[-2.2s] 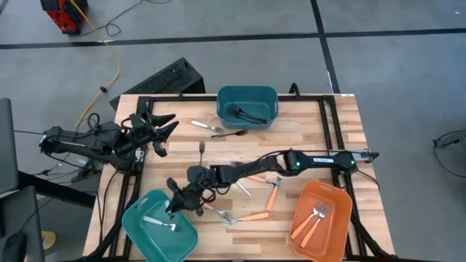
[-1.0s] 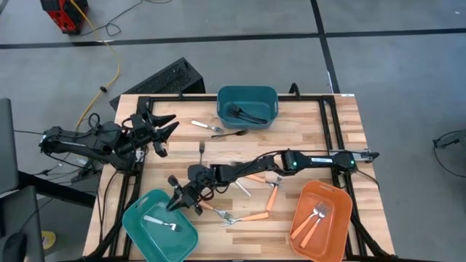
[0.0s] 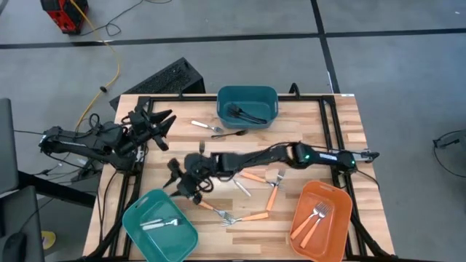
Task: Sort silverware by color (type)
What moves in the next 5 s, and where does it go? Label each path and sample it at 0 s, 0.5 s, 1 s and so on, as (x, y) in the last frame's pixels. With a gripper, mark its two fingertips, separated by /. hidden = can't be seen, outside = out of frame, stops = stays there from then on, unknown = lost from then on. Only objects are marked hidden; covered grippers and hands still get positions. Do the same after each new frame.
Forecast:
robot's left gripper: (173, 112)/(176, 116) (177, 112)/(182, 119) (199, 109)/(203, 116) (213, 118)/(216, 125) (212, 125)/(214, 134) (216, 121)/(218, 132) (211, 124)/(214, 134) (209, 119)/(209, 119) (208, 116)/(208, 116) (206, 116)/(206, 116) (219, 121)/(219, 121)
robot's right gripper: (169, 195)/(163, 186) (212, 143)/(207, 133) (249, 115)/(246, 104) (265, 110)/(263, 99) (268, 114)/(266, 103) (269, 117)/(266, 106) stops

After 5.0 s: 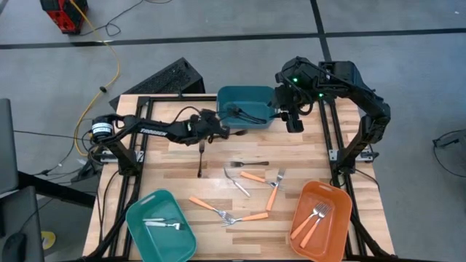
robot's left gripper: (219, 121)/(219, 121) (205, 107)/(205, 107) (200, 117)/(200, 117) (181, 109)/(181, 109) (173, 108)/(173, 108) stops
robot's right gripper: (270, 118)/(268, 107) (270, 119)/(268, 108) (266, 115)/(264, 104) (221, 117)/(221, 112) (207, 127)/(207, 127) (210, 129)/(210, 129) (212, 130)/(212, 130) (202, 140)/(202, 140) (199, 126)/(199, 126) (207, 129)/(207, 129) (210, 126)/(210, 126)

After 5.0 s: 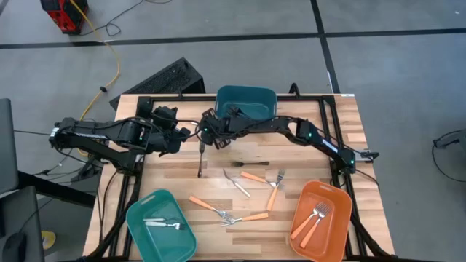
dark teal bin: (246, 107) (247, 107) (243, 107) (236, 107) stops
robot's left gripper: (175, 108)/(175, 108) (176, 109)/(176, 109) (176, 109)/(176, 109) (176, 109)/(176, 109) (176, 110)/(176, 110) (176, 111)/(176, 111) (180, 115)/(180, 115) (195, 134)/(196, 137) (189, 127)/(195, 135) (198, 127)/(204, 135) (207, 132)/(212, 139)
robot's right gripper: (211, 126)/(211, 126) (214, 131)/(214, 131) (215, 132)/(215, 132) (213, 145)/(213, 144) (217, 129)/(216, 125) (216, 136)/(214, 131) (216, 135)/(214, 131) (245, 155)/(243, 151) (262, 139)/(261, 134) (286, 135)/(286, 129) (290, 143)/(290, 138)

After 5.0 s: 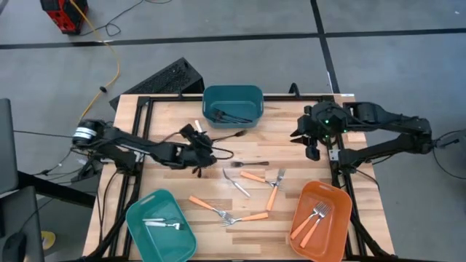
white-handled fork: (202, 134) (202, 134) (202, 134) (202, 134) (202, 134) (203, 133) (205, 137) (216, 153) (221, 160) stops
robot's left gripper: (206, 132)/(212, 139) (211, 139)/(215, 146) (213, 139)/(217, 148) (207, 139)/(210, 149) (204, 140)/(207, 149) (207, 145)/(208, 146) (210, 149)/(210, 149) (214, 160)/(214, 160) (216, 157)/(216, 157) (216, 155)/(216, 155) (216, 153)/(216, 153)
robot's right gripper: (290, 142)/(290, 137) (286, 144)/(286, 139) (284, 144)/(285, 139) (284, 143)/(284, 138) (283, 143)/(284, 138) (283, 143)/(284, 138) (281, 142)/(281, 137) (277, 141)/(276, 136) (254, 157)/(252, 145) (223, 162)/(221, 149) (214, 163)/(212, 151)

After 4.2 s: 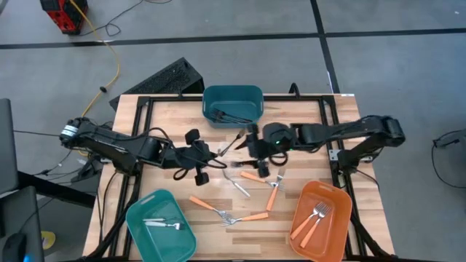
white-handled fork: (221, 159) (220, 159) (220, 158) (217, 157) (212, 156) (202, 166) (180, 198) (175, 194) (172, 214) (171, 222) (170, 221)
robot's left gripper: (216, 155)/(216, 155) (216, 154)/(216, 154) (216, 153)/(216, 153) (216, 153)/(216, 153) (214, 147)/(216, 155) (198, 134)/(201, 146) (181, 113)/(185, 124) stops
robot's right gripper: (238, 163)/(235, 149) (219, 164)/(216, 151) (213, 161)/(212, 152) (213, 155)/(213, 155) (215, 159)/(215, 159) (201, 165)/(201, 164) (177, 199)/(177, 199) (174, 205)/(174, 205) (176, 223)/(175, 223) (172, 227)/(172, 227) (170, 225)/(170, 224)

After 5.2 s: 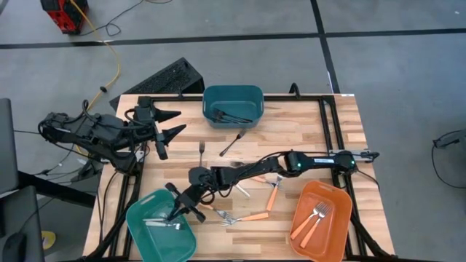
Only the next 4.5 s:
white-handled fork: (169, 220) (168, 219) (168, 219) (169, 218) (174, 218) (177, 218) stops
robot's left gripper: (181, 113)/(185, 124) (181, 113)/(185, 124) (181, 113)/(185, 124) (181, 113)/(185, 125) (181, 114)/(185, 125) (181, 114)/(185, 125) (180, 116)/(185, 127) (176, 111)/(182, 122) (184, 131)/(189, 139) (191, 139)/(198, 145)
robot's right gripper: (168, 221)/(168, 221) (169, 222)/(169, 222) (168, 220)/(167, 219) (167, 218)/(166, 216) (169, 220)/(164, 214) (171, 223)/(163, 212) (174, 211)/(166, 200) (219, 158)/(213, 146) (256, 129)/(254, 116) (277, 111)/(281, 97)

